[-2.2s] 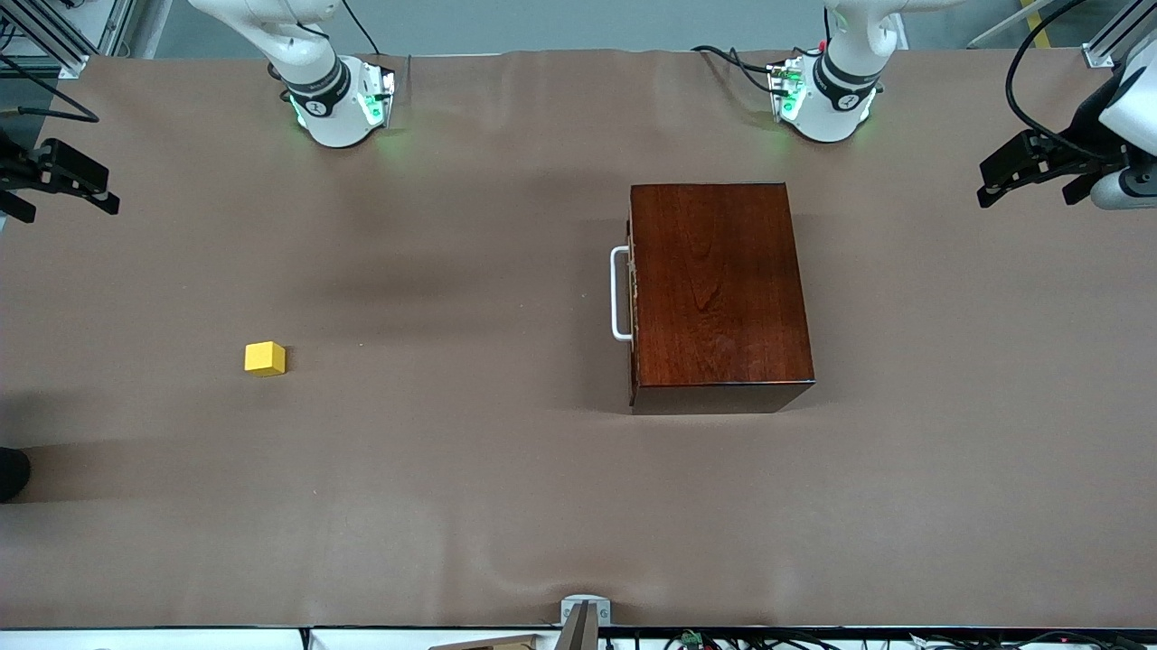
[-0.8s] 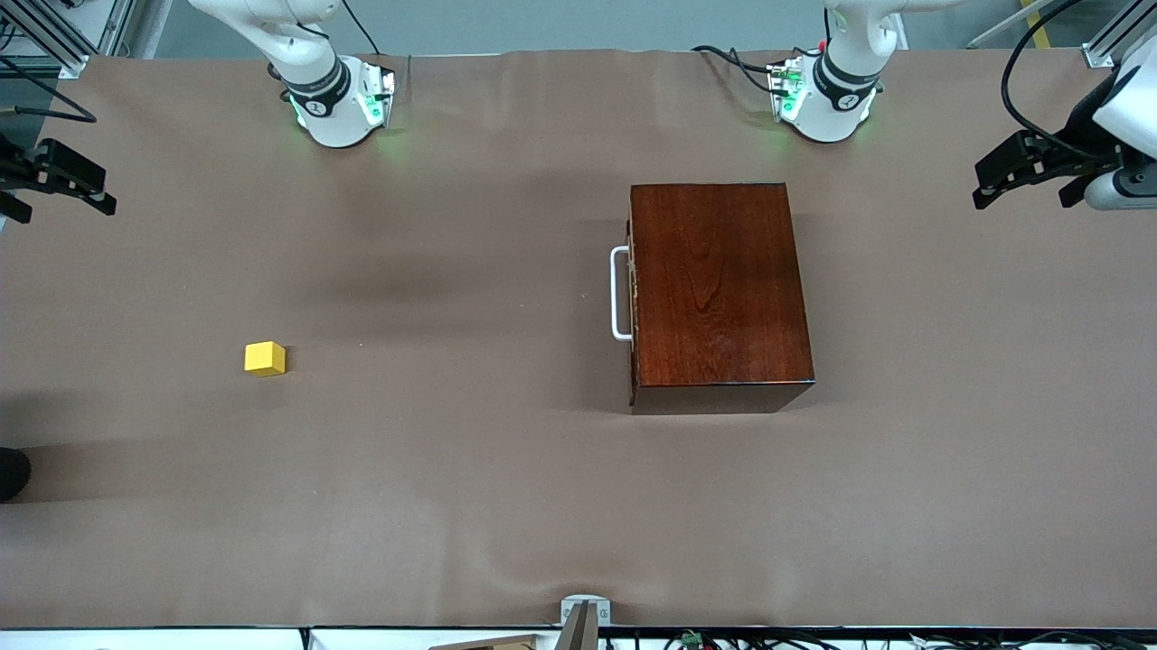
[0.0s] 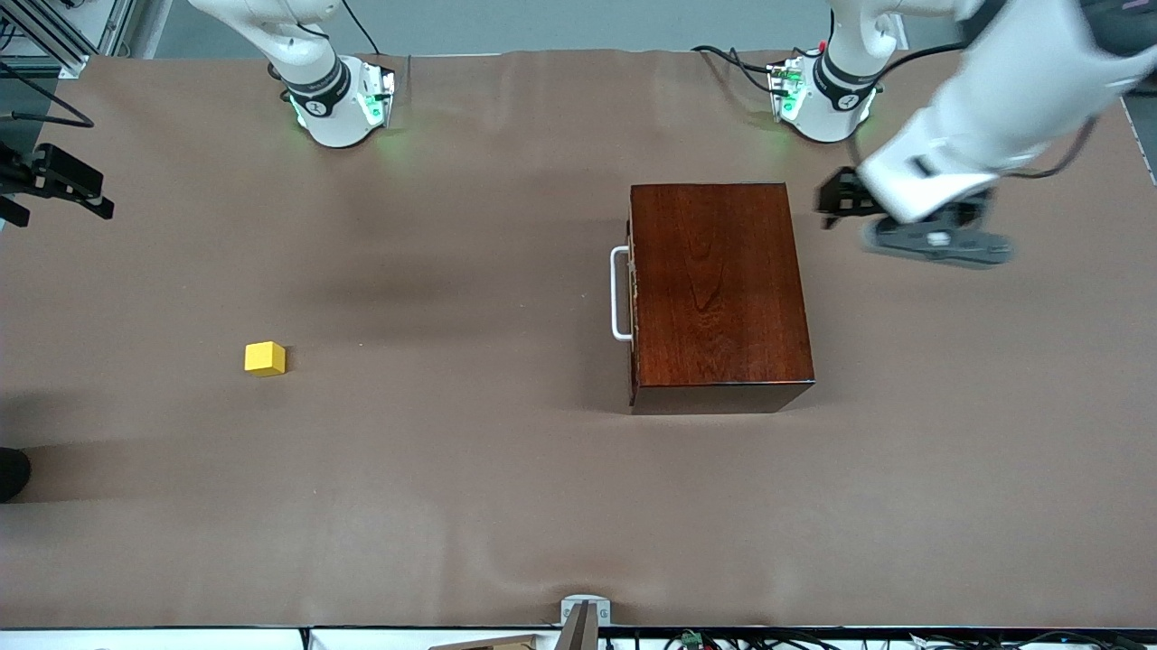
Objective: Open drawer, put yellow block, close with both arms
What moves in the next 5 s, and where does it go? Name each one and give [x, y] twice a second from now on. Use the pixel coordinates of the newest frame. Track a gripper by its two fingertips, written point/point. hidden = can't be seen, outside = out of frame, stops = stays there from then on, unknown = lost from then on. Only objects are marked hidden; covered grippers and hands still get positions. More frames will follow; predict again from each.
wooden drawer with white handle: [627, 296] [627, 296] [627, 296] [627, 296] [627, 296] [627, 296] [627, 296] [620, 296] [614, 296] [607, 296] [600, 296]
robot's left gripper: [831, 224]/[904, 235] [701, 231]/[768, 242] [597, 252]/[659, 257] [553, 276]/[608, 272] [563, 288]/[614, 283] [569, 291]/[618, 285] [570, 291]/[617, 286] [559, 293]/[607, 289] [536, 293]/[584, 289] [517, 294]/[566, 289] [495, 289]/[546, 285]
robot's right gripper: [30, 219]/[108, 212] [28, 226]/[106, 219] [27, 226]/[105, 219] [28, 229]/[104, 223] [32, 229]/[108, 223] [44, 225]/[118, 219] [51, 220]/[123, 214] [56, 224]/[127, 218] [56, 224]/[127, 218] [77, 261]/[144, 255] [88, 293]/[152, 289]

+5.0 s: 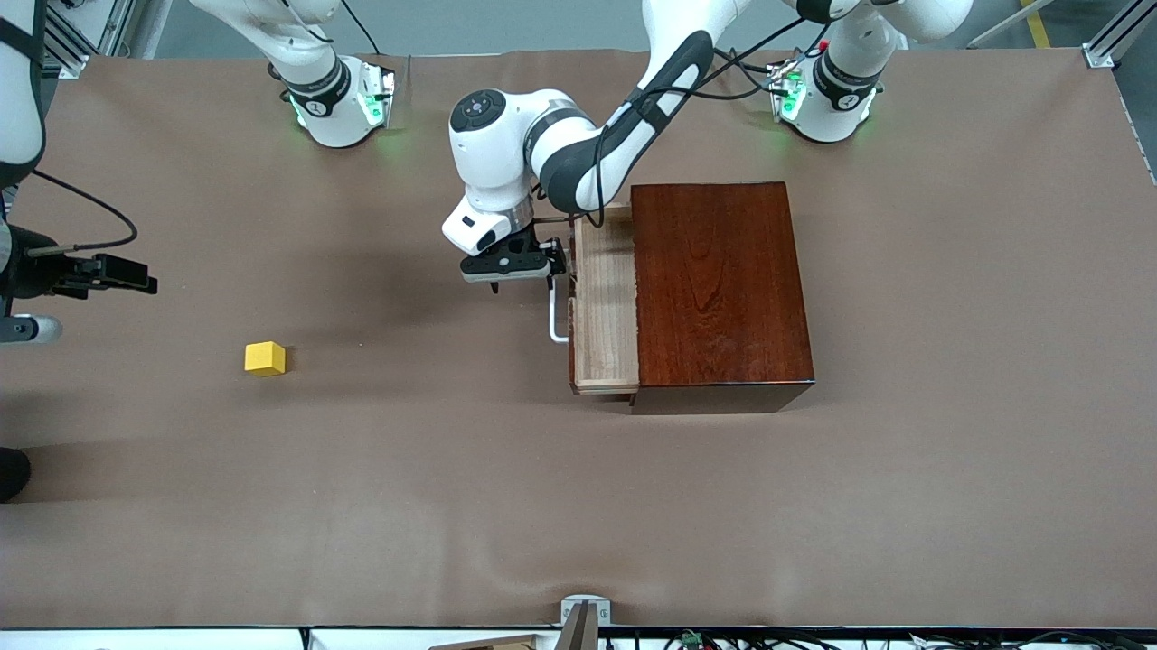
yellow block: [266, 358] [266, 358] [266, 358] [266, 358] [266, 358] [266, 358] [266, 359] [266, 360] [267, 363] [252, 355] [235, 346]
robot's left gripper: [497, 289]/[547, 285] [494, 293]/[547, 288] [567, 282]/[633, 269] [710, 269]/[784, 250] [839, 264]/[917, 244] [961, 262]/[1042, 244] [990, 264]/[1070, 244] [999, 255]/[1078, 237] [1002, 252]/[1082, 235] stops
robot's right gripper: [88, 292]/[152, 287] [88, 310]/[148, 309] [111, 331]/[168, 330] [149, 340]/[201, 339] [182, 343]/[230, 344] [207, 348]/[254, 348] [229, 362]/[274, 362] [257, 364]/[284, 364] [255, 365]/[282, 365] [238, 360]/[265, 359] [223, 349]/[251, 349]

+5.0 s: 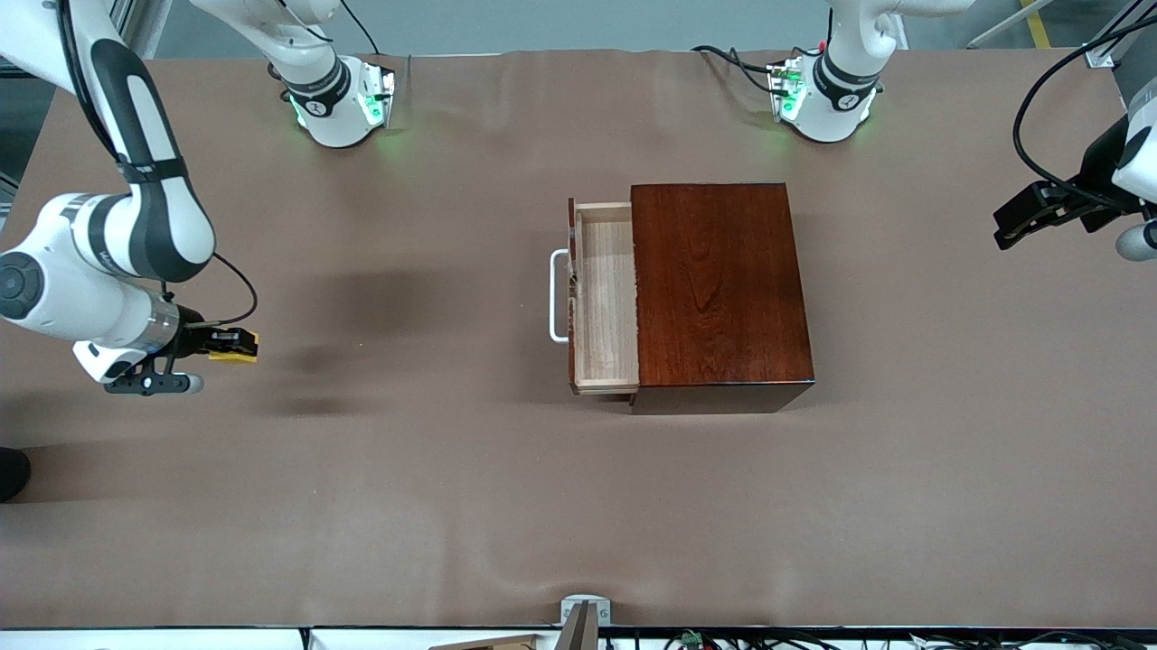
yellow block: [235, 347] [243, 330] [296, 311] [365, 293] [438, 272] [494, 265] [546, 264] [578, 260] [597, 262] [602, 267] [602, 272]
robot's right gripper: [222, 350]/[251, 350] [226, 335]/[254, 337] [284, 309]/[311, 321] [349, 293]/[373, 312] [428, 263]/[449, 287] [480, 250]/[495, 277] [537, 259]/[544, 289] [572, 252]/[576, 281] [590, 252]/[596, 281] [593, 259]/[598, 287] [593, 263]/[598, 291]

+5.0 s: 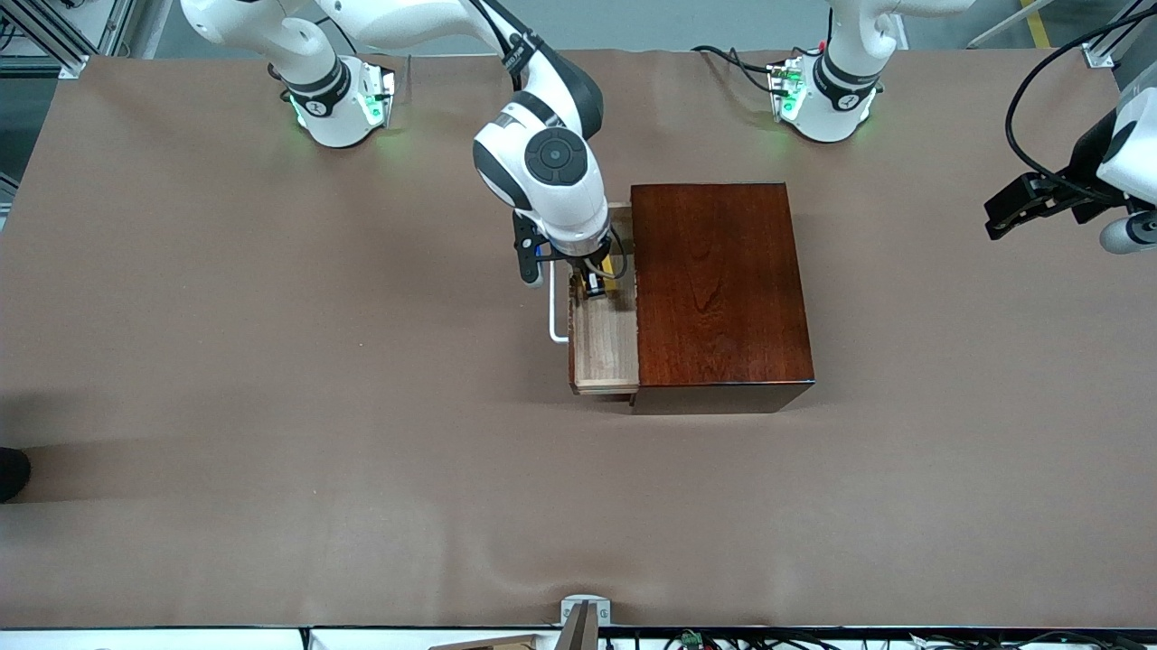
yellow block: [602, 273] [604, 278] [604, 278] [604, 278] [604, 278] [604, 278] [604, 278] [604, 278] [605, 278] [615, 278] [625, 278]
robot's left gripper: [993, 233]/[1073, 218] [973, 232]/[1053, 219] [940, 228]/[1020, 219] [854, 233]/[928, 222] [717, 261]/[783, 243] [597, 290]/[652, 263] [515, 310]/[558, 276] [481, 322]/[514, 288] [496, 327]/[525, 293] [526, 329]/[552, 291] [561, 335]/[584, 293]
robot's right gripper: [592, 263]/[598, 291] [588, 259]/[596, 308] [536, 281]/[545, 335] [470, 293]/[485, 349] [370, 288]/[395, 344] [292, 283]/[326, 335] [200, 265]/[250, 302] [148, 242]/[211, 258] [118, 217]/[188, 216] [108, 212]/[178, 203] [109, 216]/[178, 207]

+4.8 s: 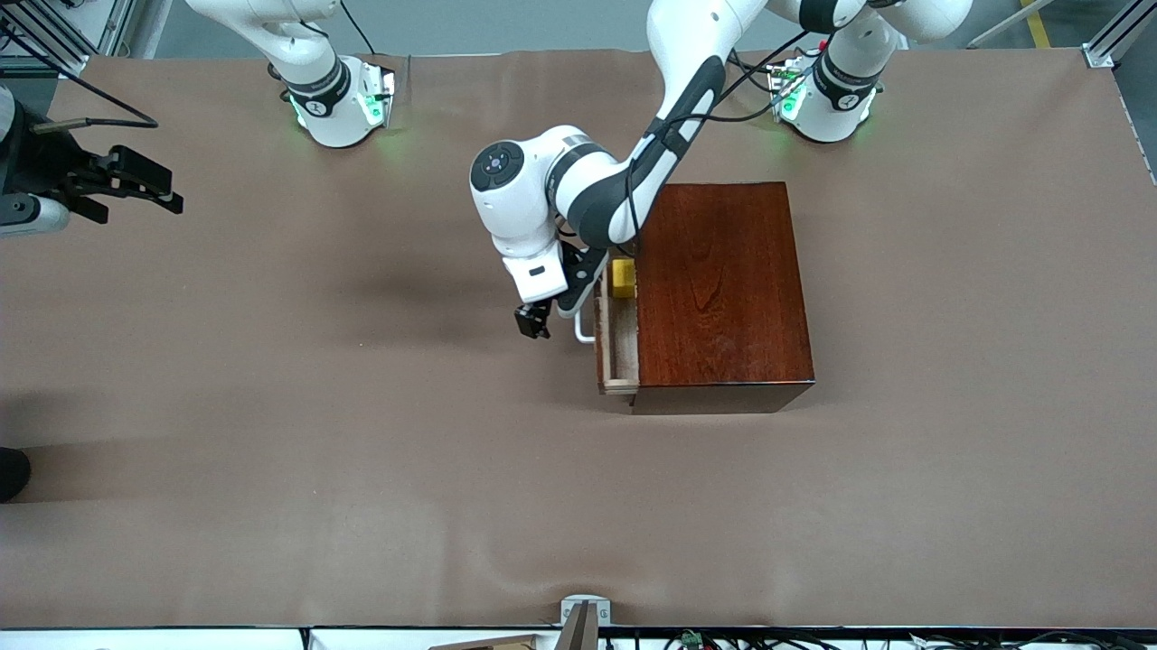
robot's left gripper: [544, 334]/[569, 294] [572, 336]/[593, 293] [585, 336]/[605, 292] [581, 338]/[601, 294] [547, 338]/[572, 296] [578, 320]/[607, 273] [653, 300]/[690, 251] [738, 274]/[781, 228] [829, 256]/[881, 214] [909, 246]/[974, 216] [955, 247]/[1029, 228]

